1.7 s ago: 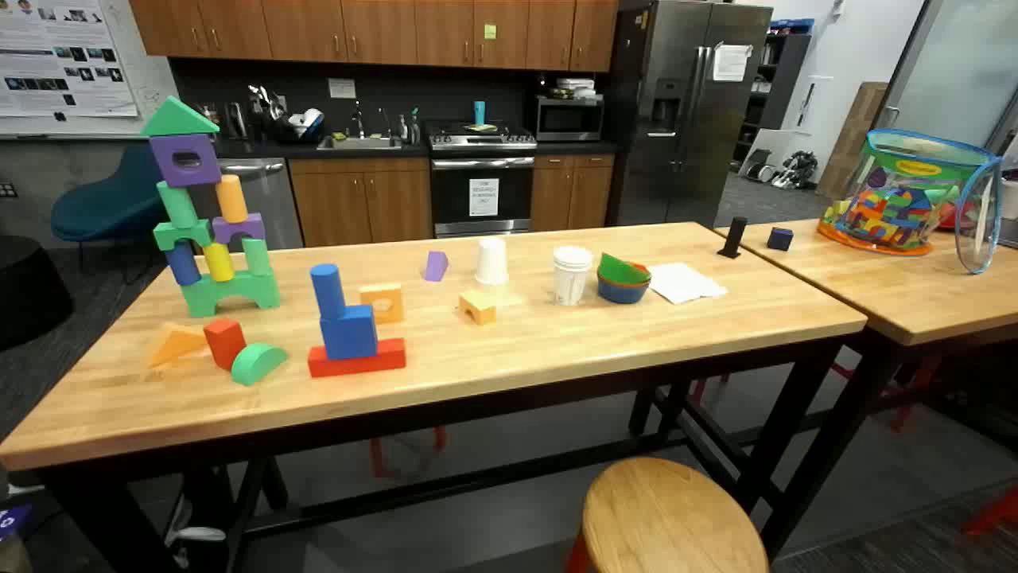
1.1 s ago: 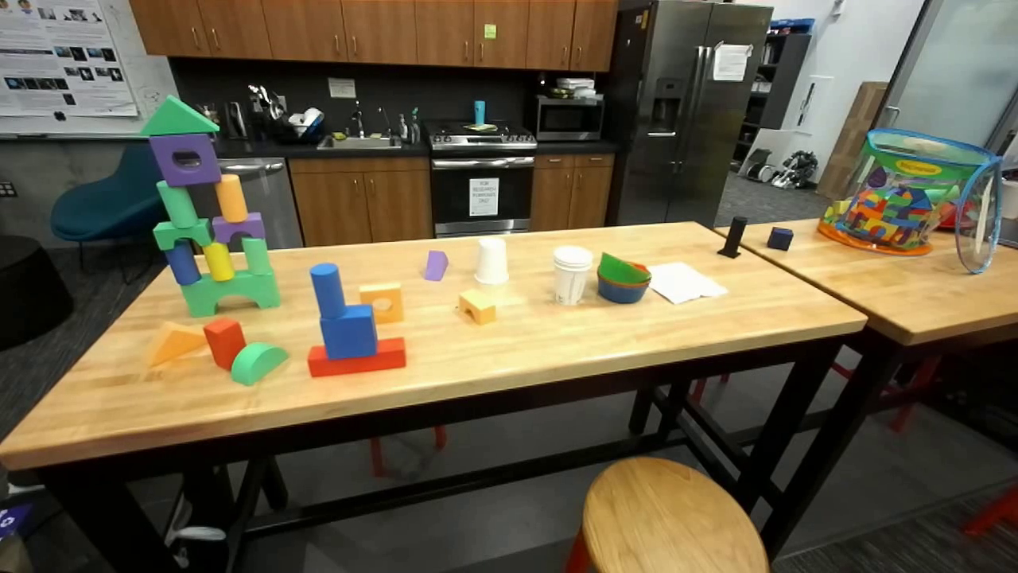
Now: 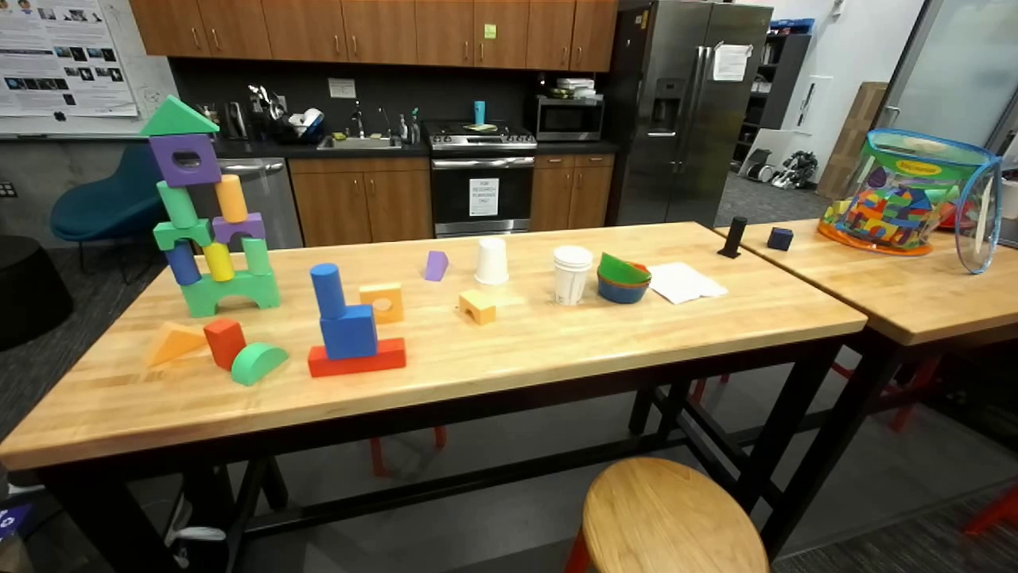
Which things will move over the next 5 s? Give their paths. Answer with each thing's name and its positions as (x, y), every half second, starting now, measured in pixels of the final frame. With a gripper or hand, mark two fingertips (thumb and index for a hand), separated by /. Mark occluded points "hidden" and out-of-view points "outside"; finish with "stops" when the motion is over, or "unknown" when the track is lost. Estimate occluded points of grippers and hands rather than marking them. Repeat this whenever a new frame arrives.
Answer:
gripper: outside outside outside outside outside outside outside outside outside outside (13, 267)/outside

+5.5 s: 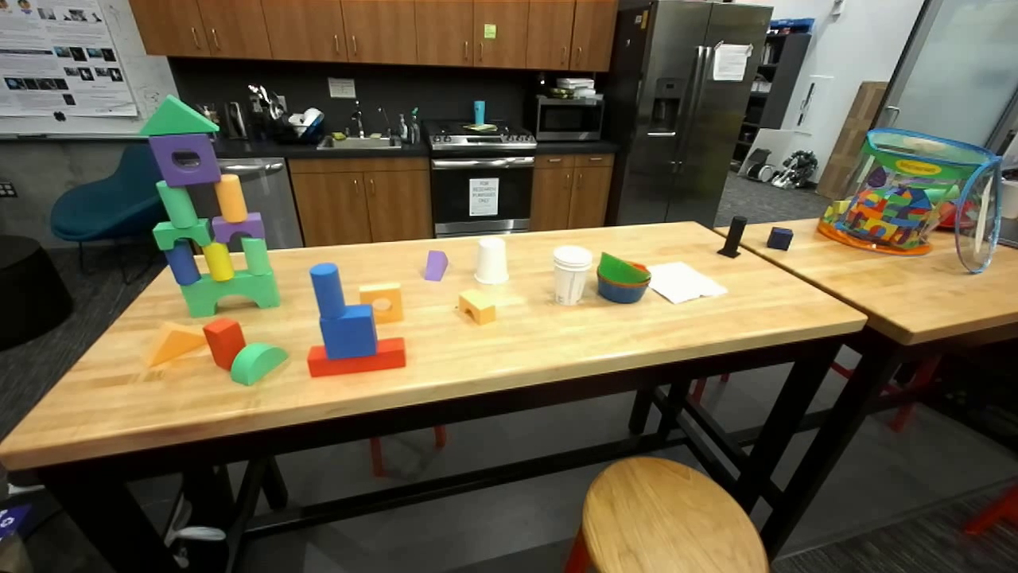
gripper: outside outside outside outside outside outside (43, 271)/outside (87, 288)/outside (110, 295)/(22, 335) (128, 301)/(44, 341) (154, 319)/(74, 355)

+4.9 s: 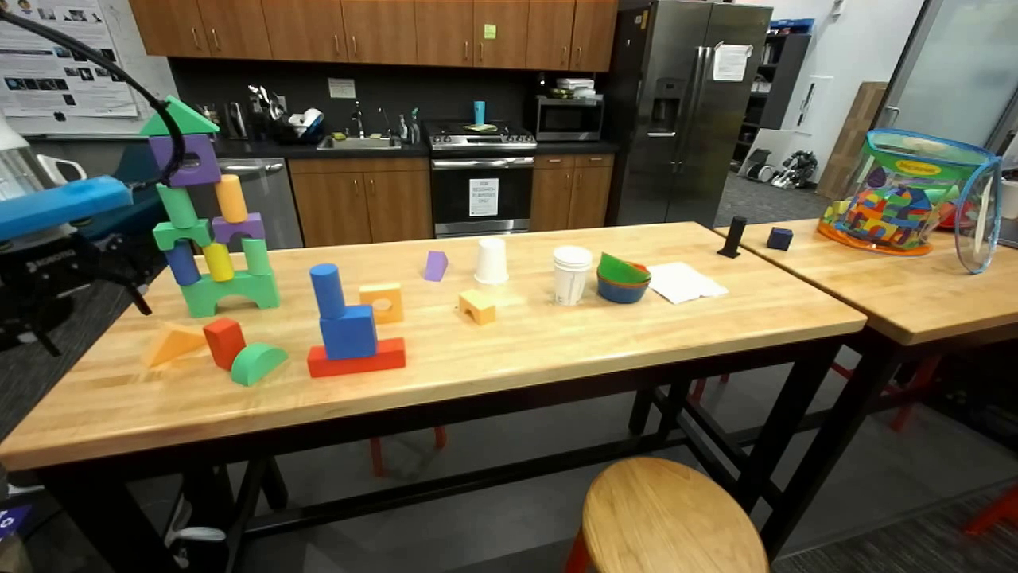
gripper: (146, 315)/(65, 353) (173, 313)/(98, 349) (175, 300)/(104, 332) (155, 297)/(88, 332) (150, 300)/(84, 335) (150, 304)/(83, 338) (163, 301)/(98, 334) (189, 303)/(128, 333) (198, 303)/(140, 332) (205, 307)/(147, 336) (213, 306)/(156, 335)

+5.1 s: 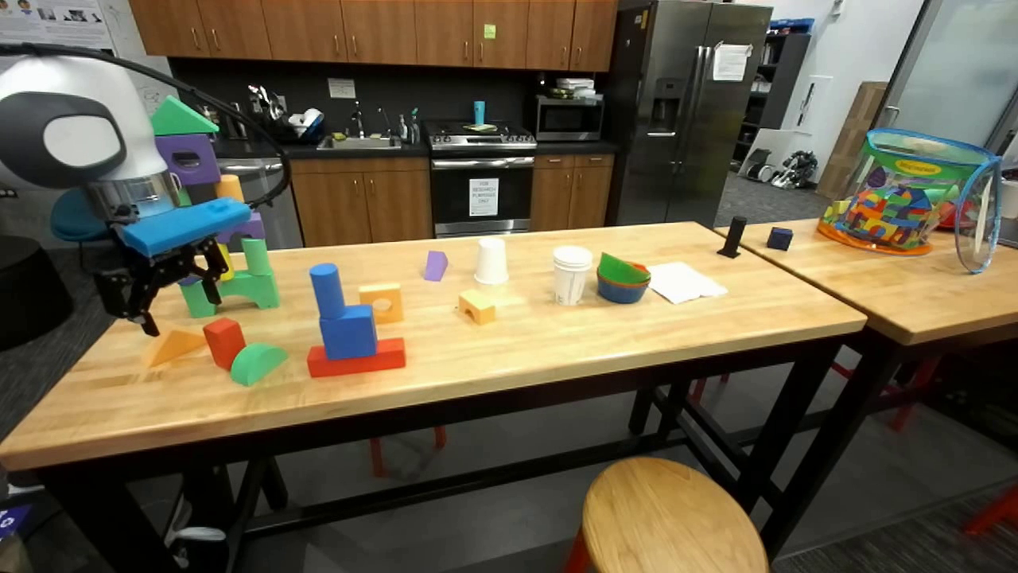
gripper: (214, 305)/(158, 334) (226, 310)/(173, 341) stops

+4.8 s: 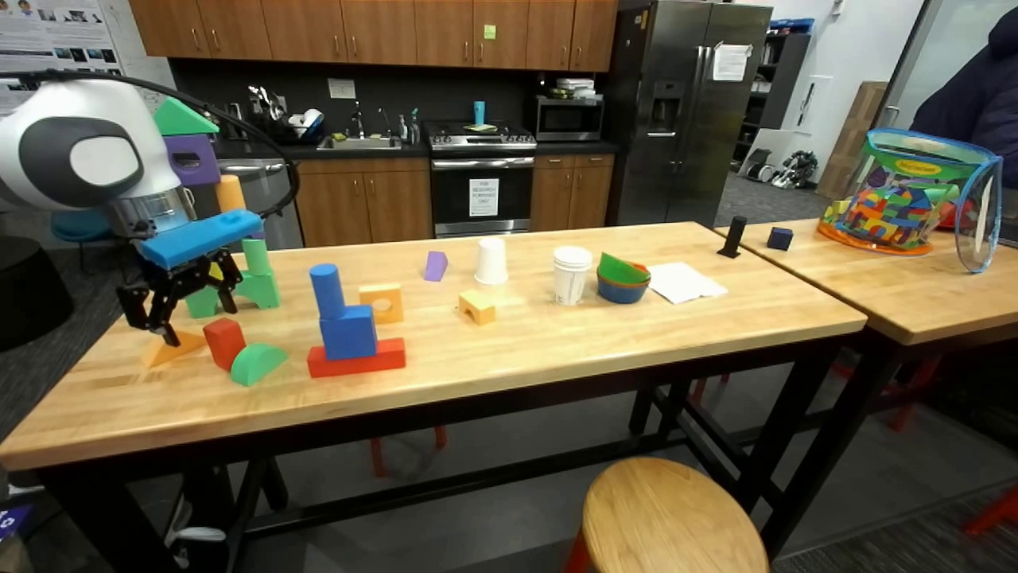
small red foam block: (226, 344) (226, 344) (226, 344) (226, 344) (226, 344) (226, 344) (227, 343) (231, 341) (235, 339) (236, 336) (240, 323)
hand on the left: outside outside (998, 78)/(1008, 81) (1008, 116)/(1016, 121) outside outside outside outside outside outside outside
gripper: (230, 313)/(178, 344) (230, 313)/(178, 344) (230, 313)/(178, 344) (230, 313)/(178, 344) (231, 316)/(181, 346) (242, 304)/(197, 335) (258, 310)/(213, 340) (257, 318)/(226, 339) (253, 322)/(232, 336) (255, 322)/(234, 336) (257, 307)/(237, 321)

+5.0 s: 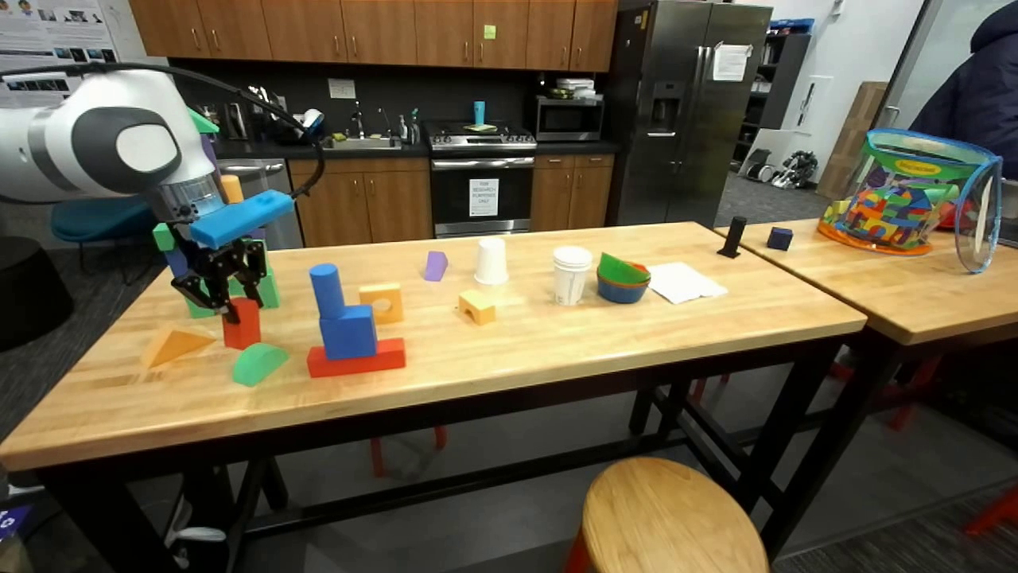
small red foam block: (240, 323) (233, 296) (226, 255) (206, 200) (200, 190) (211, 187) (241, 176) (271, 164) (289, 161) (298, 164) (306, 166)
hand on the left: outside (955, 116)/(964, 121) (751, 110)/(744, 116) (646, 142)/(643, 150) outside (359, 162)/(356, 170) outside outside outside outside outside
hand on the right: outside outside outside (682, 220)/(687, 227) (571, 221)/(576, 228) outside outside outside outside outside outside
gripper: (257, 307)/(237, 321) (249, 281)/(230, 296) (241, 239)/(222, 255) (215, 167)/(194, 186) (215, 168)/(194, 187) (219, 167)/(198, 186) (246, 147)/(226, 166) (279, 133)/(266, 152) (307, 142)/(302, 159) stops

